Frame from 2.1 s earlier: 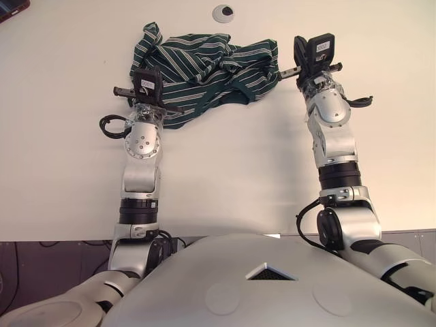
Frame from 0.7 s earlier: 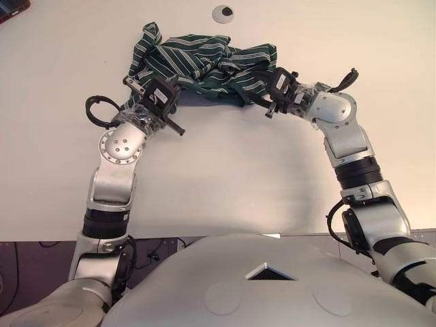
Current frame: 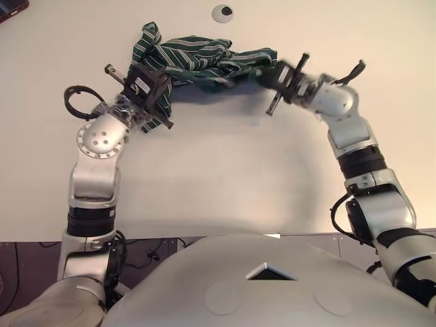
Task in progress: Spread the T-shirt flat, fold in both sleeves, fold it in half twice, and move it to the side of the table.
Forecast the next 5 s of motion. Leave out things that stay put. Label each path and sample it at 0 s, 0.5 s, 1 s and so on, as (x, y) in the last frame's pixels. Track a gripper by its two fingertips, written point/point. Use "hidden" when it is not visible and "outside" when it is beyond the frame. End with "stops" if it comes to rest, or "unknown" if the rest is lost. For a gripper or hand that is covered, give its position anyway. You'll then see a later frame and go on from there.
green striped T-shirt: (195, 69) (192, 29) (195, 16) (227, 26) (220, 74) (234, 162) (234, 160) (228, 152) (228, 141) (231, 133) (233, 135)
left gripper: (166, 72)/(169, 75) outside outside outside (144, 85)/(145, 90) (177, 199)/(178, 204) (172, 108)/(175, 114) (169, 76)/(171, 79) (140, 57)/(144, 58) (112, 61)/(119, 60) (134, 185)/(140, 188)
right gripper: (255, 77)/(256, 74) outside outside outside (323, 50)/(322, 46) (302, 189)/(301, 184) (272, 112)/(271, 106) (258, 87)/(259, 83) (270, 73)/(271, 70) (278, 55)/(280, 51) (280, 29)/(286, 26)

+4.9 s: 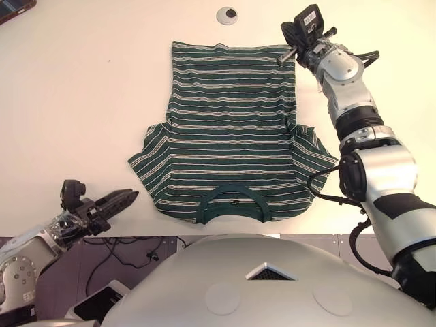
left gripper: (132, 190)/(139, 192) (140, 167)/(143, 172) (163, 155)/(166, 159) (193, 150)/(197, 154) (167, 130)/(175, 134) (163, 124)/(171, 128) (165, 122)/(172, 126) (169, 134)/(176, 138) (157, 159)/(163, 172) (179, 180)/(181, 192) (194, 196)/(195, 200)
right gripper: (281, 25)/(287, 22) (277, 42)/(281, 40) (276, 46)/(279, 44) (299, 92)/(302, 86) (329, 160)/(332, 151) (321, 163)/(322, 159) (290, 170)/(290, 166) (269, 164)/(270, 152) (297, 175)/(296, 158) (302, 201)/(299, 189) (302, 212)/(301, 206)

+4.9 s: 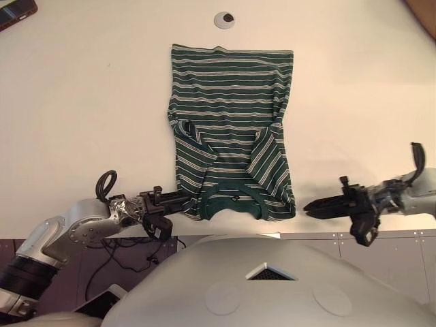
green striped T-shirt: (231, 131) (230, 131) (231, 131) (229, 130) (227, 124) (221, 89) (223, 81) (225, 77) (225, 78) (224, 79) (225, 91)
left gripper: (193, 196)/(195, 200) (195, 195)/(196, 199) (196, 195)/(198, 198) (198, 194)/(199, 197) (192, 187)/(193, 190) (139, 64)/(142, 68) (148, 42)/(154, 45) (163, 54)/(169, 56) (183, 104)/(186, 106) (163, 104)/(165, 108) (172, 72)/(174, 75)
right gripper: (305, 213)/(304, 208) (285, 203)/(283, 197) (294, 205)/(284, 190) (274, 192)/(272, 184) (269, 179)/(269, 175) (283, 97)/(283, 93) (278, 67)/(280, 62) (272, 65)/(274, 60) (265, 95)/(265, 91) (272, 101)/(272, 97) (244, 144)/(243, 141)

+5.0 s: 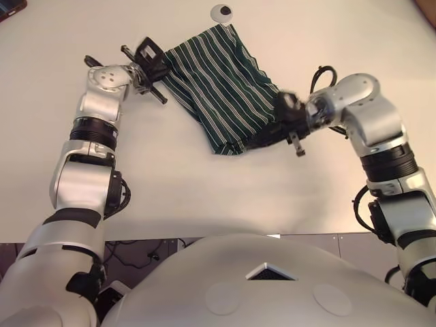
green striped T-shirt: (225, 91) (225, 91) (222, 102) (220, 108) (220, 109) (220, 109) (219, 111) (214, 95) (209, 77) (213, 72) (216, 72)
left gripper: (168, 68)/(170, 72) (225, 120)/(228, 124) (189, 112)/(193, 120) (166, 120)/(171, 131) (170, 139)/(174, 153) (182, 144)/(184, 155) (181, 147)/(181, 151) (168, 83)/(170, 86) (160, 40)/(163, 43) (142, 28)/(149, 27) (123, 45)/(127, 45)
right gripper: (243, 147)/(243, 144) (256, 99)/(256, 95) (262, 103)/(264, 94) (269, 129)/(270, 114) (269, 163)/(268, 145) (262, 158)/(261, 146) (264, 141)/(263, 137) (259, 87)/(259, 82) (258, 65)/(258, 60) (271, 65)/(270, 59) (183, 78)/(185, 73)

